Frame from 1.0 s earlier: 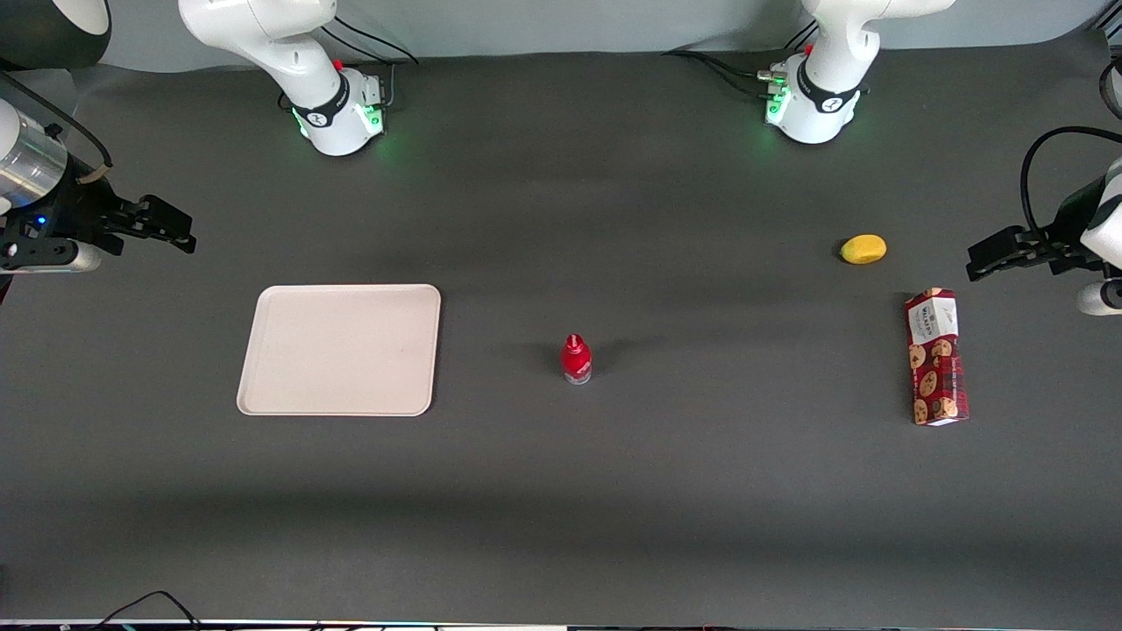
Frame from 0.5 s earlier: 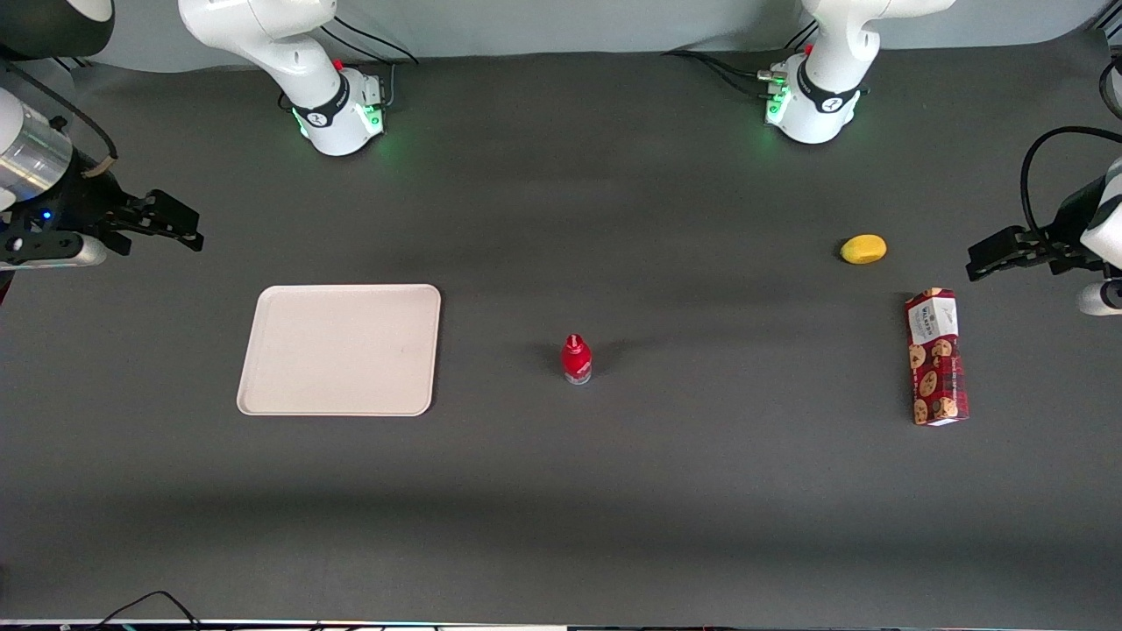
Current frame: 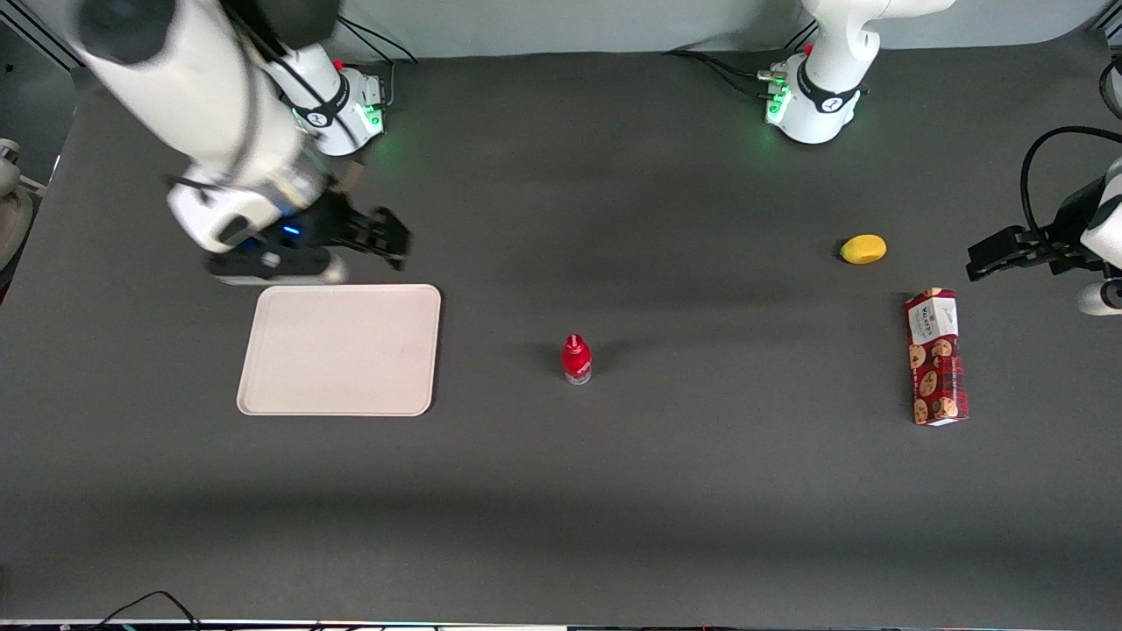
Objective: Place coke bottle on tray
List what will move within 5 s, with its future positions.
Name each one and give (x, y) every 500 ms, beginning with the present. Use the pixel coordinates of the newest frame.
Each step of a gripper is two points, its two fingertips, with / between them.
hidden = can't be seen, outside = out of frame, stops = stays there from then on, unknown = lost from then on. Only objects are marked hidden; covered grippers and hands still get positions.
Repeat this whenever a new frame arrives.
red coke bottle: (577, 359) (577, 359) (577, 359) (577, 359) (576, 360) (573, 361) (531, 342) (401, 289) (254, 285) (230, 324) (246, 340)
gripper: (325, 264)/(392, 264) (482, 329)/(537, 343) (542, 330)/(592, 348) (552, 346)/(579, 355) (552, 342)/(588, 355) (565, 345)/(582, 350) (519, 339)/(538, 343) (387, 260)/(410, 259) (193, 265)/(217, 258) (198, 328)/(218, 322) (223, 328)/(239, 322)

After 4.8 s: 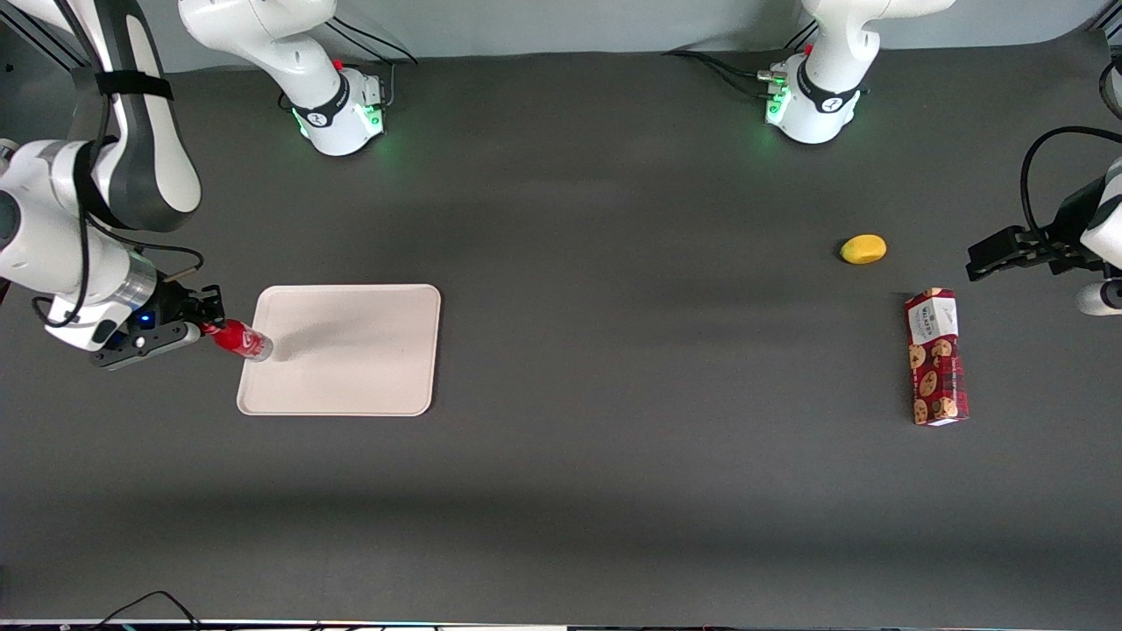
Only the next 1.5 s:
gripper: (206, 331)/(223, 325) (225, 330)/(244, 324) (190, 339)/(241, 321) (123, 305)/(188, 288)

